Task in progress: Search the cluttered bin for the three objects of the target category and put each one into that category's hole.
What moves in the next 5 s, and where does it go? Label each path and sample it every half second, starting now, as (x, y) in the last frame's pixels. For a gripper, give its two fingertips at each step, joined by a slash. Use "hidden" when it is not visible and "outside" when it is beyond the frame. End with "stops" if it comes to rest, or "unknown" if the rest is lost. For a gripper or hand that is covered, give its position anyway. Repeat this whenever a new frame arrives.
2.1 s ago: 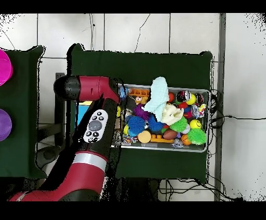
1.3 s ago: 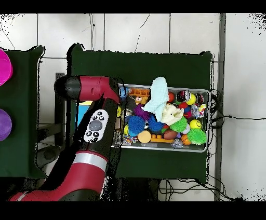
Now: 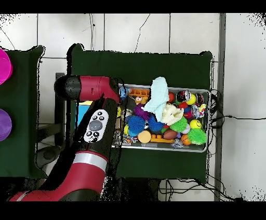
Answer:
pink plastic bowl: (5, 66) (4, 66) (3, 63) (3, 61) (2, 59) (0, 57) (0, 56) hidden hidden hidden hidden

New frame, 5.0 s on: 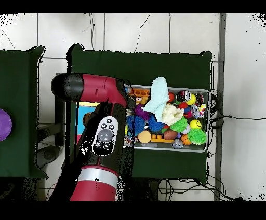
gripper: (97, 89)/(99, 92) (96, 80)/(99, 86) (95, 75)/(100, 83) (97, 74)/(102, 83) (101, 79)/(101, 79) (102, 79)/(102, 79) (104, 78)/(104, 78) (110, 76)/(110, 76) (120, 78)/(123, 85) (122, 77)/(126, 86) (121, 77)/(125, 86)

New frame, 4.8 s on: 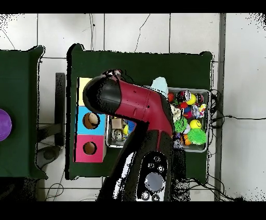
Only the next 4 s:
gripper: (121, 76)/(125, 86) (123, 79)/(127, 88) (133, 84)/(138, 92) (139, 90)/(143, 99) (130, 93)/(134, 102) (122, 98)/(126, 106) (134, 98)/(138, 106) (139, 101)/(143, 109) (128, 103)/(132, 111)

